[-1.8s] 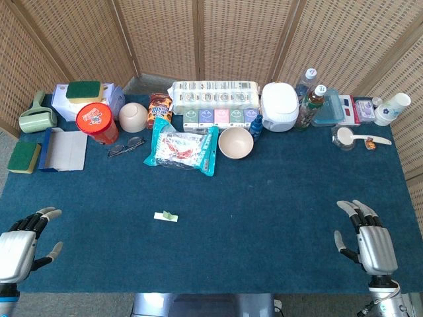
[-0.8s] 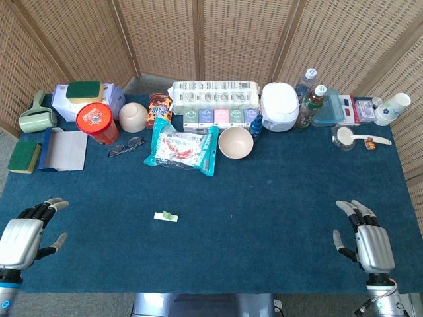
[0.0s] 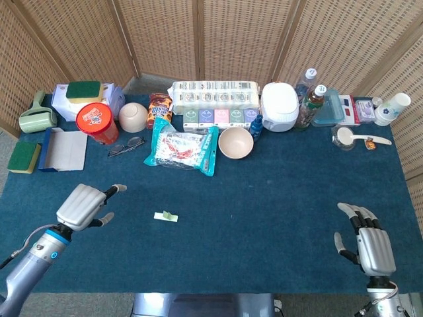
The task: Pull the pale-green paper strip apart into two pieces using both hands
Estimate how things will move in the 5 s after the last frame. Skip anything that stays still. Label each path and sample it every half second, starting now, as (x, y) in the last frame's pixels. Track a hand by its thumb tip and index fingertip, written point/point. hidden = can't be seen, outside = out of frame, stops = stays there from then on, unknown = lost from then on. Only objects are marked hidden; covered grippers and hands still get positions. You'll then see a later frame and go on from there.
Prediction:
pale-green paper strip: (166, 217) (166, 217) (166, 217) (166, 217) (166, 217) (166, 217) (166, 217) (165, 217) (162, 214) (160, 207) (162, 201)
pale-green paper piece: (169, 216) (169, 216) (169, 216) (169, 216) (169, 216) (169, 216) (169, 216) (169, 217) (165, 215) (163, 208) (165, 202)
left robot hand: (112, 214)/(126, 188) (124, 217)/(132, 199) (136, 219)/(143, 205) (146, 220)/(152, 209) (152, 220)/(157, 210) (156, 221)/(161, 211) (159, 221)/(163, 211) (159, 221)/(162, 213) (155, 217)/(158, 210) (152, 208)/(156, 202) (154, 200)/(159, 195)
right robot hand: (337, 234)/(338, 205) (339, 234)/(341, 205) (339, 234)/(342, 205) (343, 236)/(346, 207) (347, 237)/(350, 209) (351, 239)/(355, 210) (355, 240)/(359, 212) (355, 240)/(359, 213) (352, 238)/(355, 211) (325, 231)/(325, 203) (298, 223)/(296, 195)

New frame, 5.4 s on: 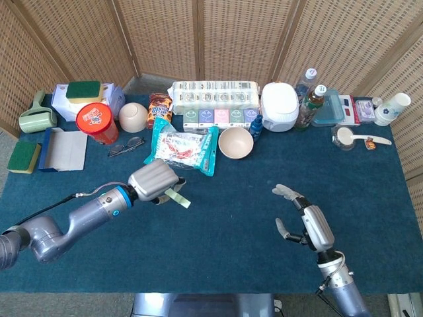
pale-green paper strip: (178, 198) (200, 203) (209, 206) (213, 209) (217, 212) (221, 213) stops
pale-green paper piece: (181, 200) (203, 206) (212, 209) (215, 212) (220, 215) (224, 216) stops
left robot hand: (170, 196)/(174, 192) (192, 199)/(197, 195) (201, 202)/(206, 198) (205, 204)/(210, 201) (209, 207)/(214, 204) (213, 208)/(218, 205) stops
right robot hand: (278, 219)/(273, 191) (273, 216)/(268, 200) (266, 217)/(261, 206) (252, 220)/(246, 207) (239, 221)/(231, 202) (232, 224)/(224, 205) (230, 225)/(222, 207) (231, 225)/(224, 211) (230, 225)/(224, 215) (230, 222)/(227, 218) (229, 221)/(227, 218)

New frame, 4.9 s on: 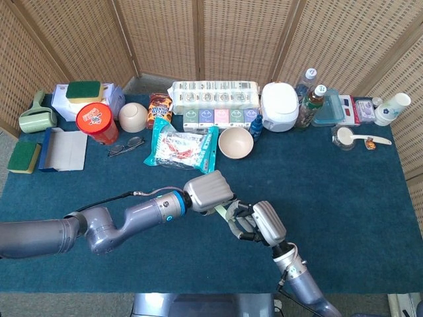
pale-green paper strip: (224, 214) (223, 214) (219, 214) (208, 210) (195, 208) (182, 201) (182, 204) (196, 217) stops
pale-green paper piece: (226, 217) (225, 217) (225, 217) (230, 218) (240, 221) (243, 225) (241, 228) stops
left robot hand: (216, 209)/(221, 205) (216, 209)/(221, 205) (211, 210)/(217, 206) (199, 207)/(205, 204) (185, 204)/(190, 200) (171, 198)/(177, 193) (164, 195)/(174, 184) (160, 192)/(184, 168) (135, 192)/(154, 163) (82, 211)/(92, 178) (45, 232)/(47, 199)
right robot hand: (229, 221)/(227, 218) (229, 221)/(226, 218) (231, 221)/(228, 218) (235, 222)/(233, 219) (240, 223)/(237, 220) (245, 223)/(240, 214) (248, 221)/(242, 203) (254, 219)/(248, 195) (271, 212)/(266, 187) (294, 211)/(291, 184) (313, 217)/(311, 186)

